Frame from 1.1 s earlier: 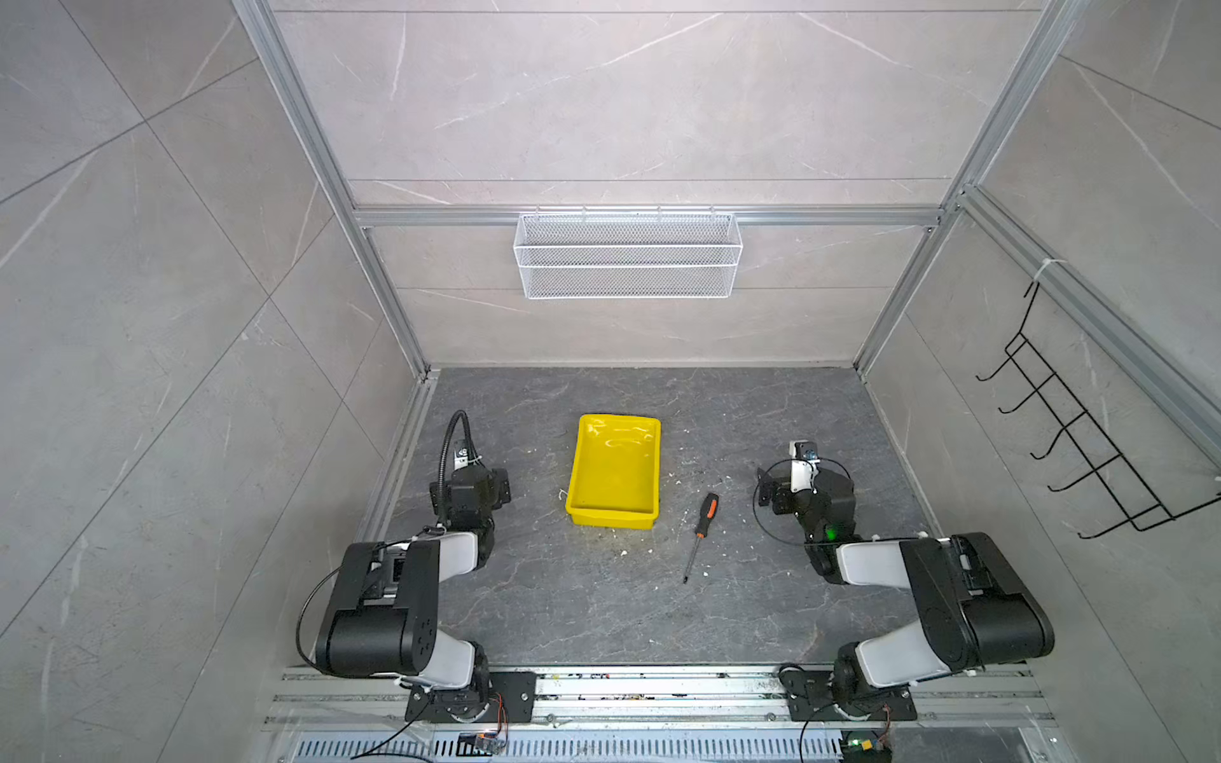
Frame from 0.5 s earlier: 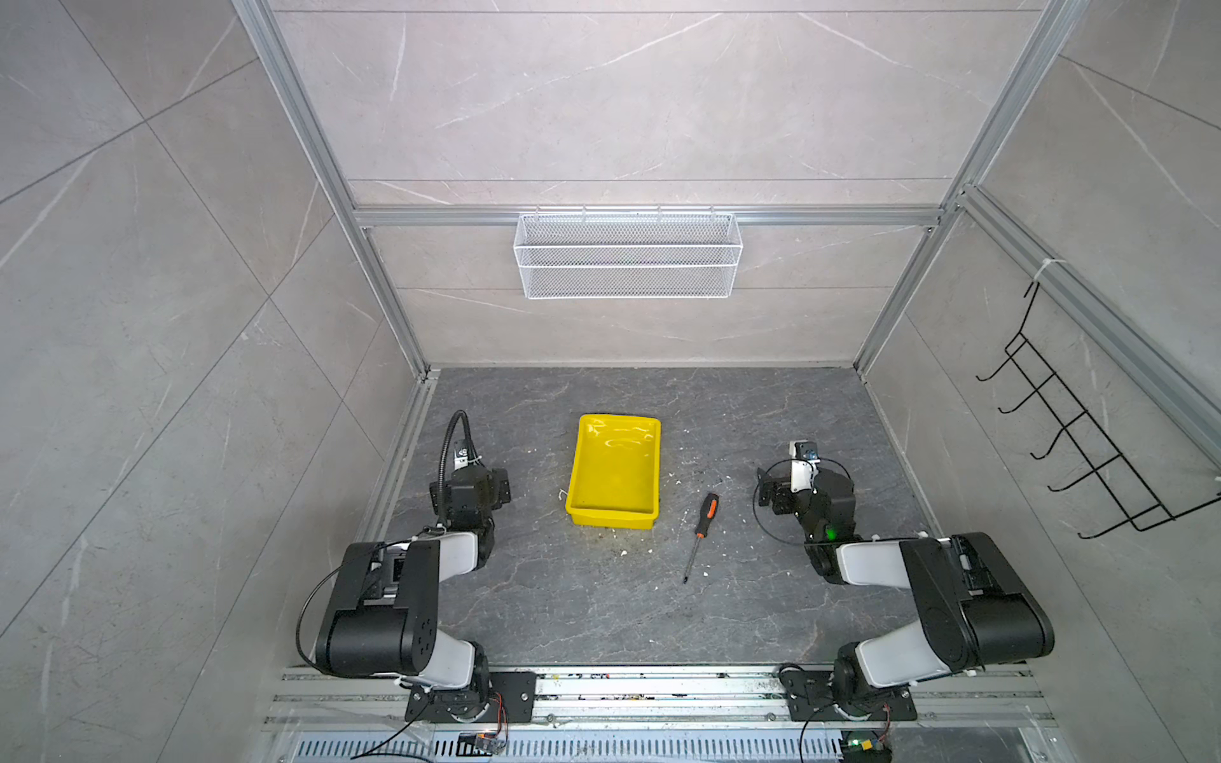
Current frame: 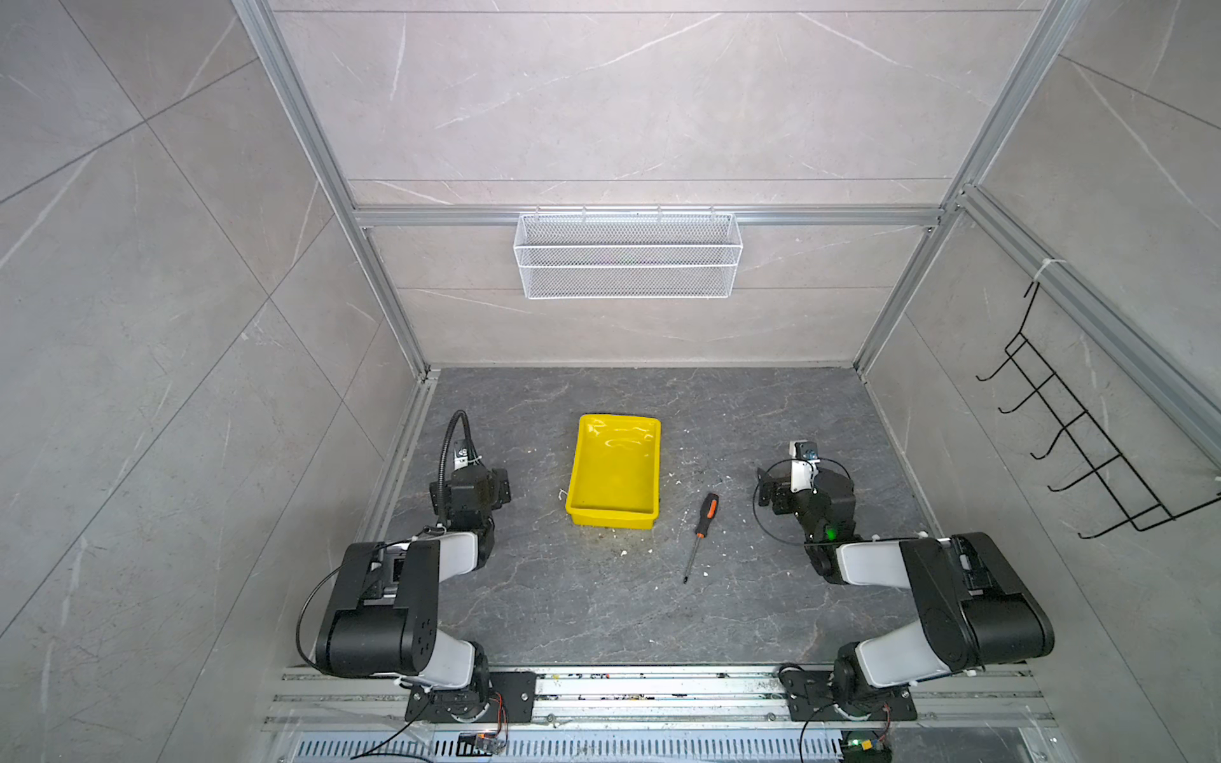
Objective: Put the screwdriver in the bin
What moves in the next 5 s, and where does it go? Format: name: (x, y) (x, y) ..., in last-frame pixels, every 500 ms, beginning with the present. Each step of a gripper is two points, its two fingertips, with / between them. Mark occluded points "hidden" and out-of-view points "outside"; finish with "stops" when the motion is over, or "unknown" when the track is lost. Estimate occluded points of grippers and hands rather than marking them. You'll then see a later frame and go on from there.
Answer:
black and orange screwdriver: (700, 536) (700, 536) (700, 536) (700, 536) (700, 536) (700, 536) (700, 536) (700, 536) (706, 540) (717, 541) (700, 501)
left gripper: (446, 490)/(496, 486) (447, 485)/(497, 481) (455, 466)/(504, 465) (474, 484)/(522, 487) (477, 481)/(525, 482) (477, 485)/(525, 481) stops
right gripper: (771, 492)/(820, 492) (771, 493)/(821, 493) (781, 485)/(830, 492) (796, 459)/(839, 480) (735, 510)/(767, 531) (696, 513)/(728, 525) (693, 515)/(723, 525) (698, 515)/(717, 521) (702, 517)/(717, 521) (712, 517)/(727, 519) (697, 478)/(712, 479)

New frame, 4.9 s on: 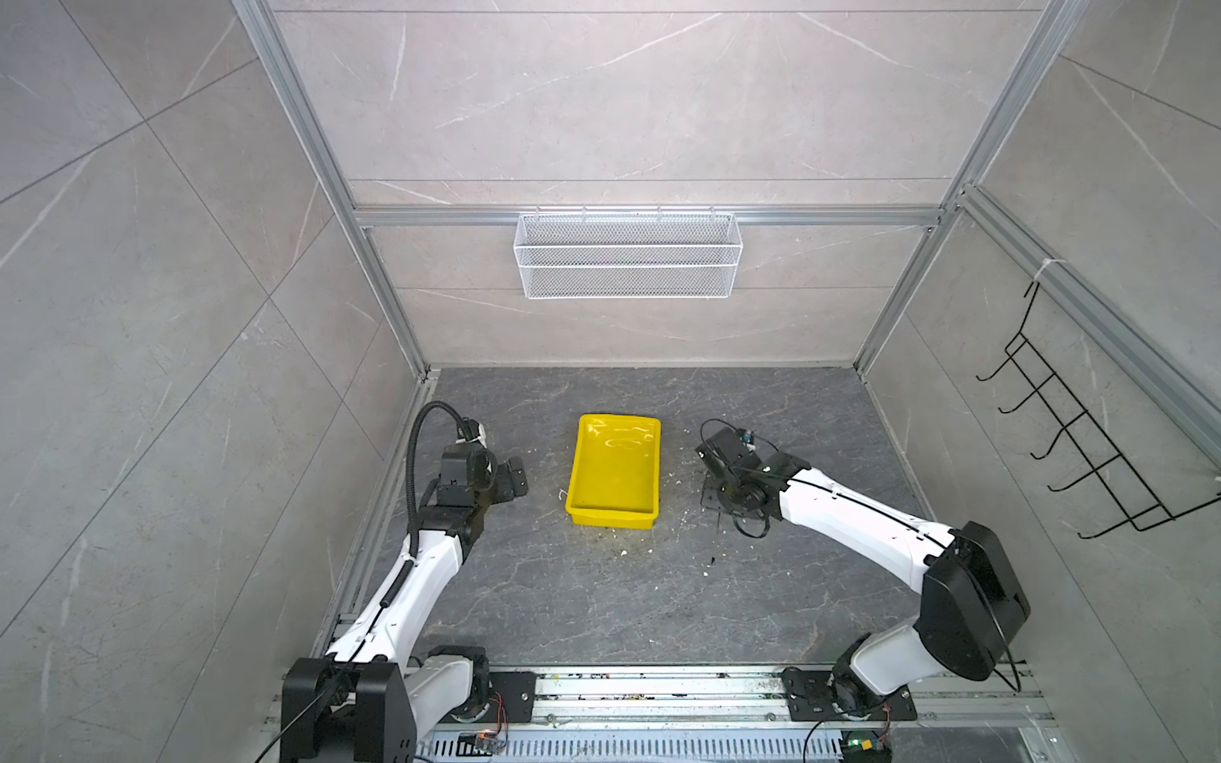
black and orange screwdriver: (719, 513) (648, 468) (618, 459) (610, 464) stops
left gripper: (471, 488)/(519, 481) (467, 490)/(514, 482) (465, 490)/(513, 483) (465, 490)/(513, 483) (465, 490)/(513, 483) (465, 490)/(513, 483) (467, 492)/(515, 483) (469, 482)/(516, 471) (457, 500)/(507, 493) (452, 509)/(502, 503) (457, 500)/(507, 498)
right gripper: (715, 488)/(731, 490) (645, 448)/(660, 450) (613, 440)/(628, 442) (603, 443)/(622, 446) (597, 435)/(639, 439) (700, 441)/(746, 444) (774, 498)/(825, 502) stops

